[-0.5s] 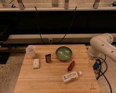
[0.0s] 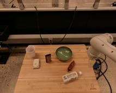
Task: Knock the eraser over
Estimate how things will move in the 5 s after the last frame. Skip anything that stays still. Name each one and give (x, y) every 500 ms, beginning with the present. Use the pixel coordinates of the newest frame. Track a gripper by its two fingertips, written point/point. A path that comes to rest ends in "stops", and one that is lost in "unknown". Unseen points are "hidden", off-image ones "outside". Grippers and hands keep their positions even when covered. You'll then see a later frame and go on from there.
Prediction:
robot's right gripper: (90, 67)/(86, 54) (90, 67)/(86, 54) (90, 67)/(86, 54) (86, 66)/(82, 54) (82, 66)/(78, 53) (78, 66)/(74, 53) (74, 66)/(69, 54) (69, 67)/(64, 55) (66, 67)/(61, 56) (65, 67)/(59, 56) (62, 66)/(58, 59)

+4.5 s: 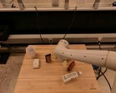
robot's right gripper: (65, 67)/(59, 56) (62, 66)/(58, 59) (59, 63)/(59, 62) (55, 63)/(54, 62) (52, 63)/(51, 62) (48, 63)/(47, 63) (46, 64)/(46, 63) (44, 64)/(44, 63) (46, 63)/(45, 63) (49, 62)/(48, 62) (50, 60)/(49, 60)

